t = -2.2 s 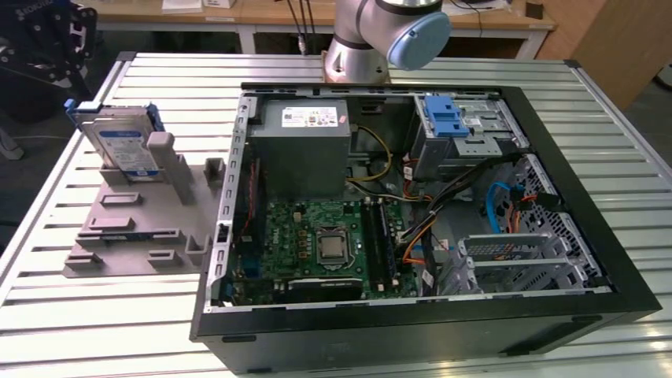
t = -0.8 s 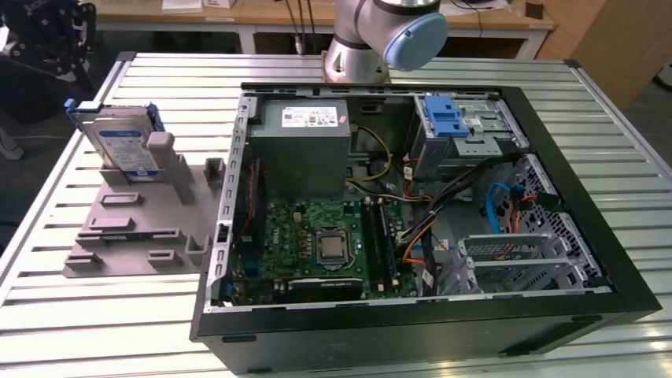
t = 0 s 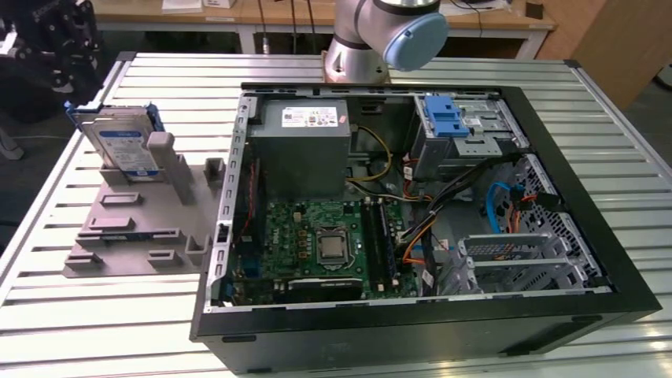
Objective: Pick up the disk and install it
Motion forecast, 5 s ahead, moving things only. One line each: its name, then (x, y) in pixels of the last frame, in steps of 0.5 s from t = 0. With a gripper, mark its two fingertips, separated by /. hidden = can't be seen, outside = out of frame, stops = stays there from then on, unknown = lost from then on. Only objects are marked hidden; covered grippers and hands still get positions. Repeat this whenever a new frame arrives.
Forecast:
gripper: (102, 96)/(91, 109) (101, 94)/(84, 115) (101, 96)/(86, 119) (100, 99)/(86, 122) (101, 101)/(86, 123) (102, 103)/(89, 125) (104, 107)/(90, 129) (105, 110)/(93, 132) (107, 112)/(95, 134) (109, 113)/(97, 136) (110, 117)/(99, 139)

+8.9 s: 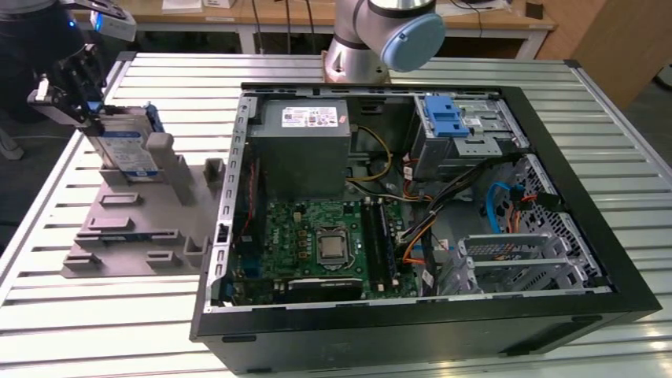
hard drive in blue caddy: (124, 142) (123, 138) (121, 135) (120, 131) (119, 128) (117, 123) (114, 118) (112, 113) (109, 108) (107, 103) (103, 95)
gripper: (111, 126)/(103, 141) (110, 127)/(104, 139) (107, 122)/(101, 134) (105, 117)/(97, 130) (101, 112)/(94, 124) (98, 107)/(91, 119) (95, 102)/(87, 114) (91, 96)/(83, 108) (88, 91)/(80, 103) (85, 85)/(77, 97) (80, 78)/(72, 90)

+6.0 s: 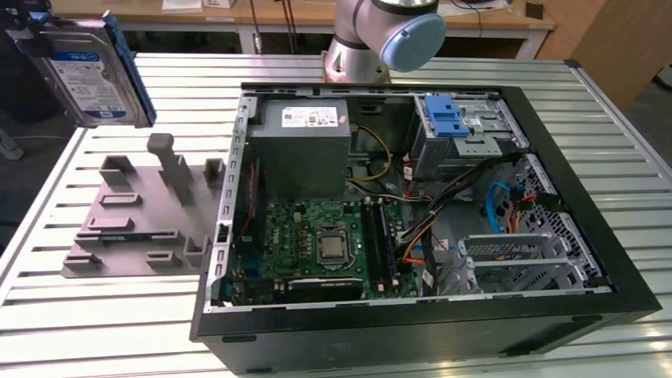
hard drive in blue caddy: (90, 71) (86, 66) (83, 61) (79, 55) (78, 53) (76, 50) (74, 46) (71, 40) (68, 34) (65, 28) (66, 29)
gripper: (68, 57)/(58, 69) (61, 46)/(51, 58) (57, 39)/(46, 51) (53, 32)/(42, 43) (52, 31)/(41, 43) (49, 27)/(38, 39) (46, 21)/(34, 32) (41, 13)/(29, 24) (37, 5)/(25, 16) outside/(20, 6) outside/(19, 0)

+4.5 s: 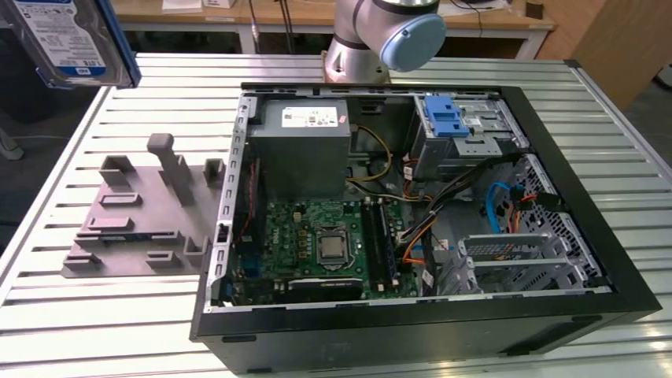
hard drive in blue caddy: (65, 28) (66, 29) (68, 29) (69, 30) (72, 31) (79, 31) (87, 32) (94, 33) (101, 34) (108, 35) (114, 36)
gripper: outside/(20, 6) outside/(19, 0) outside/(18, 3) outside/(19, 5) outside/(27, 6) outside/(36, 7) outside/(44, 8) outside/(52, 9) outside/(60, 10) outside/(67, 11) (86, 0)/(75, 12)

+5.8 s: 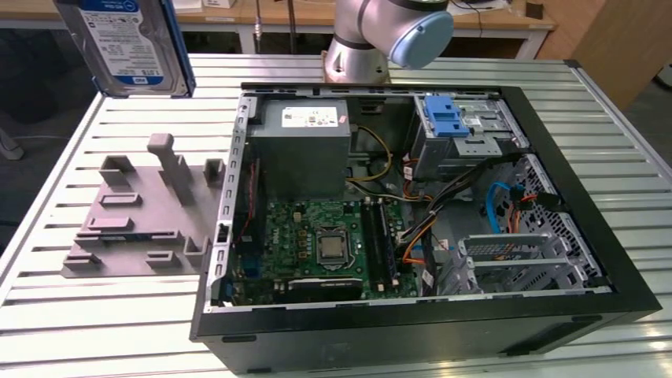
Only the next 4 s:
hard drive in blue caddy: (123, 37) (128, 38) (134, 39) (140, 40) (143, 43) (146, 46) (149, 49) (154, 51) (161, 54)
gripper: (95, 1)/(85, 13) (105, 2)/(95, 13) (113, 3)/(103, 15) (116, 5)/(106, 17) (118, 8)/(108, 20) (119, 11)/(110, 23) (124, 14)/(115, 26) (131, 16)/(122, 28) (138, 18)/(129, 31)

